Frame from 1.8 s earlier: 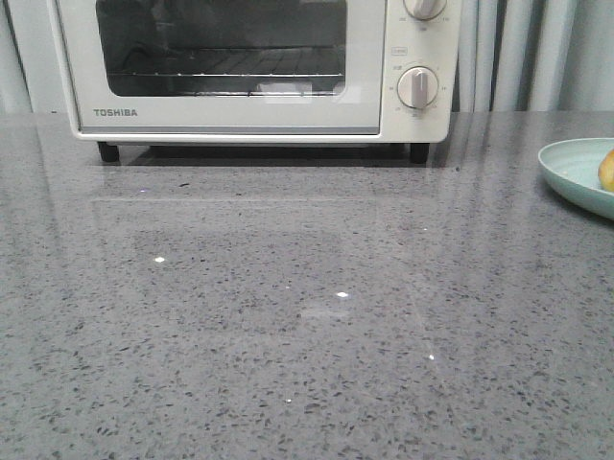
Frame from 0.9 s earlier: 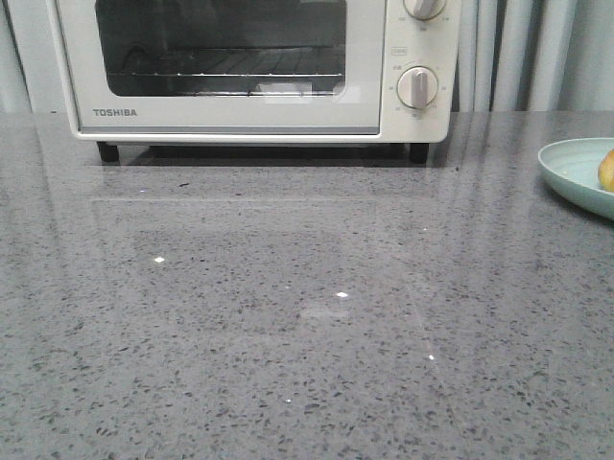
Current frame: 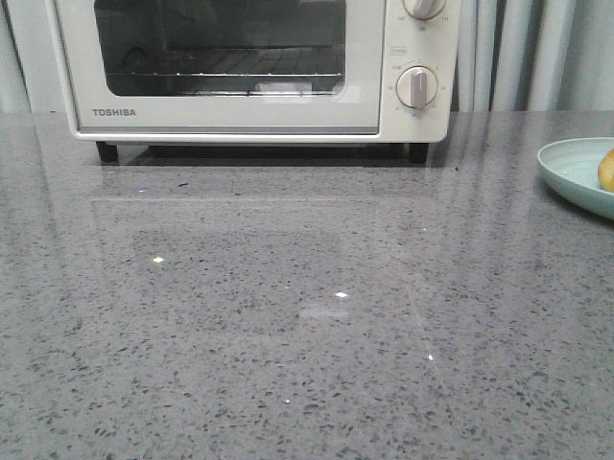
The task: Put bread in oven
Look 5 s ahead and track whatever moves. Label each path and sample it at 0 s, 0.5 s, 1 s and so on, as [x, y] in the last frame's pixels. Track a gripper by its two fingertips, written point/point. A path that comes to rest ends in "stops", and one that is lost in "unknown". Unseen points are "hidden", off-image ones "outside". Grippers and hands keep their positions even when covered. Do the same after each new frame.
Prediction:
oven door with glass window: [223, 63] [223, 63] [223, 63] [223, 63] [222, 63] [221, 64] [220, 65] [212, 118] [203, 171] stops

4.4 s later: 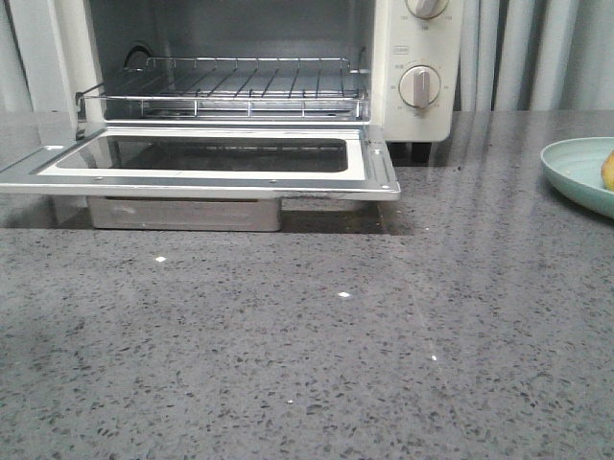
golden striped croissant: [607, 171] [607, 171] [610, 173] [611, 154] [544, 58] [405, 14] [294, 26] [246, 45] [240, 60] [240, 66] [241, 66]
right gripper: outside outside outside outside [486, 4]/[518, 10] outside [231, 10]/[251, 11] [227, 26]/[247, 24] [214, 52]/[238, 43] [198, 51]/[220, 48] [183, 33]/[197, 44]

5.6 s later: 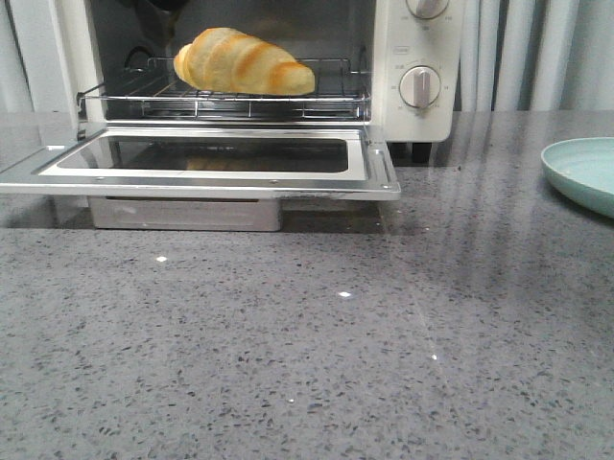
right gripper: [165, 11]/[170, 40] [103, 66]/[107, 40] outside outside outside outside outside outside outside outside outside

